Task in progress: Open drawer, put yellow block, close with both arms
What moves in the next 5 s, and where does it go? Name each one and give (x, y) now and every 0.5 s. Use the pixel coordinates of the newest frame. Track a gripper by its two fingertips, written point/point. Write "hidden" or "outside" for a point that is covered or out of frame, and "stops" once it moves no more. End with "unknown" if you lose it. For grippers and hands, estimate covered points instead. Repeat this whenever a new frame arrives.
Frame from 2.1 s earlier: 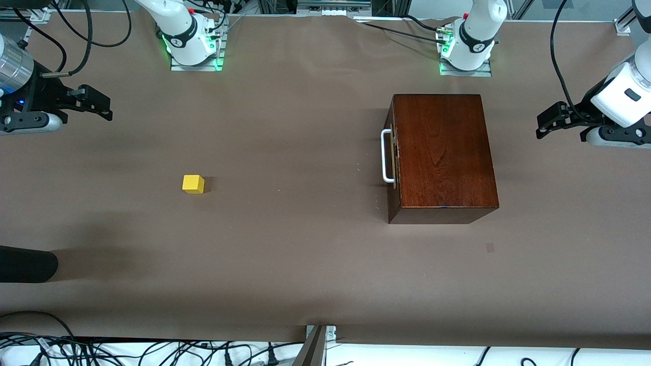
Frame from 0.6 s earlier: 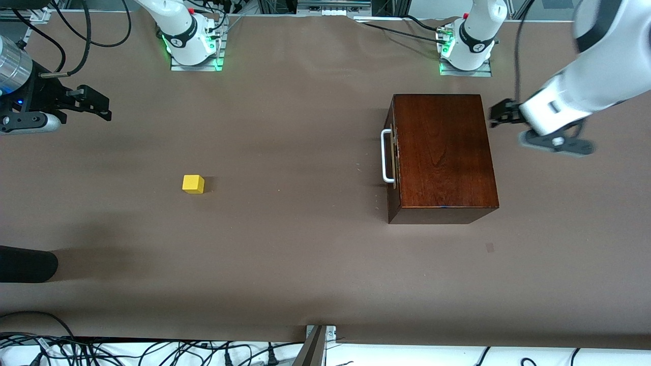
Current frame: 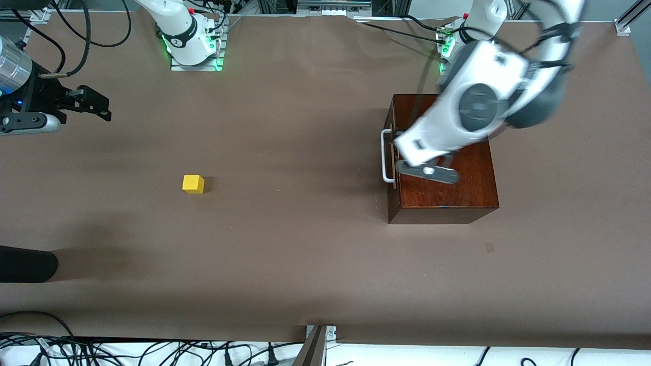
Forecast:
wooden drawer with white handle: (429, 157) (429, 157) (429, 157) (429, 157) (429, 157) (429, 157) (428, 157) (416, 157) (398, 157) (392, 157) (392, 157)
robot's left gripper: (398, 143)/(431, 151) (351, 140)/(382, 142) (352, 144)/(382, 146) (357, 147)/(386, 148) (358, 150)/(387, 151) (358, 155)/(386, 156) (357, 157)/(384, 158) (342, 157)/(370, 157) (325, 158)/(352, 158) (318, 156)/(346, 156) (325, 150)/(354, 151)

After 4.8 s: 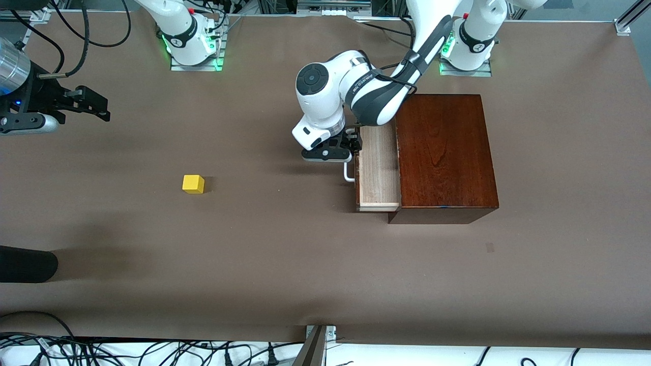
yellow block: (193, 184) (193, 184) (193, 184) (193, 184) (193, 184) (193, 184) (193, 184) (204, 183) (216, 181) (279, 158) (351, 116)
robot's left gripper: (323, 151)/(352, 152) (334, 149)/(364, 151) (373, 153)/(408, 157) (450, 160)/(492, 159) (513, 147)/(558, 148) (541, 133)/(583, 134) (539, 131)/(581, 133) (535, 130)/(577, 133) stops
robot's right gripper: (66, 120)/(107, 117) (66, 120)/(107, 118) (67, 125)/(107, 123) (97, 153)/(133, 151) (138, 179)/(169, 177) (165, 188)/(192, 188) (177, 186)/(203, 186) (186, 185)/(201, 185) (201, 185)/(217, 183) (261, 163)/(278, 153) (350, 121)/(358, 107)

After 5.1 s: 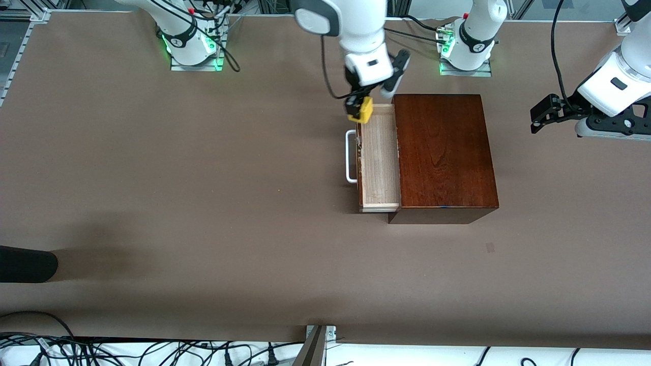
yellow block: (361, 110) (376, 111) (375, 122) (373, 134) stops
robot's left gripper: (534, 129)/(576, 133) (533, 129)/(576, 133) (533, 128)/(575, 132) (533, 128)/(575, 132) (532, 128)/(574, 131) (526, 126)/(569, 131) (522, 127)/(564, 132) (519, 121)/(562, 127) (441, 92)/(475, 110) (347, 104)/(366, 132) (316, 127)/(320, 158)
robot's right gripper: (358, 117)/(365, 103) (376, 117)/(378, 103) (375, 130)/(374, 116) (374, 141)/(373, 127) (373, 145)/(372, 131) (372, 149)/(370, 125) (371, 120)/(376, 93) (229, 156)/(265, 124) (88, 103)/(139, 81) (59, 115)/(104, 107) (59, 133)/(100, 130)

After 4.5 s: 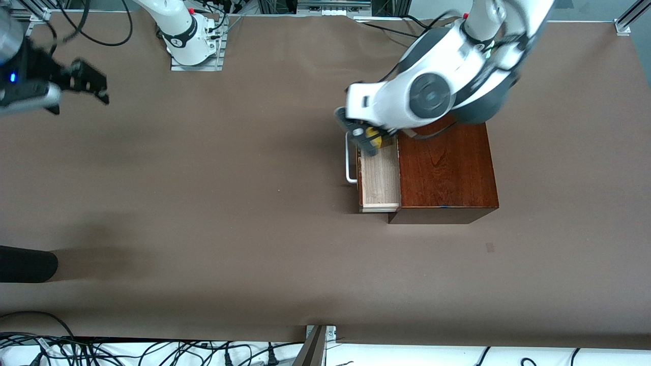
wooden drawer with white handle: (392, 157) (392, 157) (392, 157) (401, 157) (417, 157) (428, 157) stops
robot's left gripper: (352, 101)/(372, 128) (316, 127)/(321, 158) (328, 138)/(321, 164) (351, 142)/(346, 169) (367, 144)/(365, 171) (379, 147)/(378, 174) (377, 146)/(377, 174) (374, 112)/(391, 137) (450, 119)/(484, 141) (513, 134)/(555, 150) (533, 156)/(574, 166)
robot's right gripper: (60, 111)/(105, 103) (59, 133)/(100, 130) (59, 133)/(100, 130) (59, 131)/(100, 128) (56, 131)/(98, 128) (58, 132)/(99, 129) (59, 132)/(100, 129) (61, 132)/(103, 128) (67, 133)/(109, 128) stops

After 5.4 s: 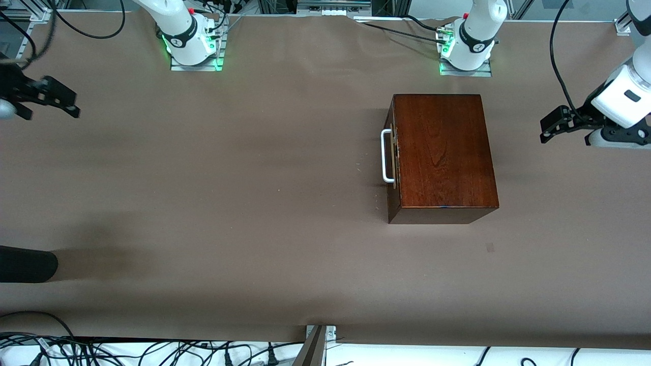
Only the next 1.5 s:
robot's right gripper: (33, 116)/(77, 114) (26, 110)/(71, 109) (76, 128)/(118, 122) (62, 127)/(104, 123)

